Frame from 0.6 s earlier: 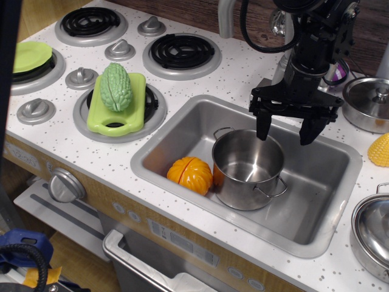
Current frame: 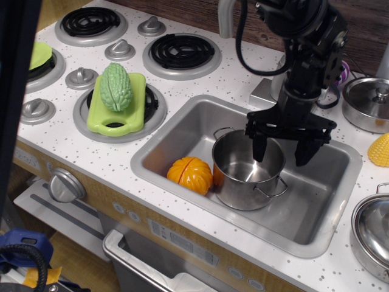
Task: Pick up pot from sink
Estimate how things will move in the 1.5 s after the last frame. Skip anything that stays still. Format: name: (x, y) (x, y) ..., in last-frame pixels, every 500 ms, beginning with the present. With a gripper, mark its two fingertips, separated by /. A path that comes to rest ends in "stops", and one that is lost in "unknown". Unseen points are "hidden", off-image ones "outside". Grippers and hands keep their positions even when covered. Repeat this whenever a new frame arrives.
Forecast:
steel pot with two handles: (248, 170) (247, 169) (245, 167) (242, 164)
orange toy pumpkin: (190, 178) (189, 178) (184, 179) (180, 179)
black robot gripper: (258, 161)/(300, 165) (255, 175)/(294, 178) (263, 169)/(288, 172) (271, 164)/(283, 167)

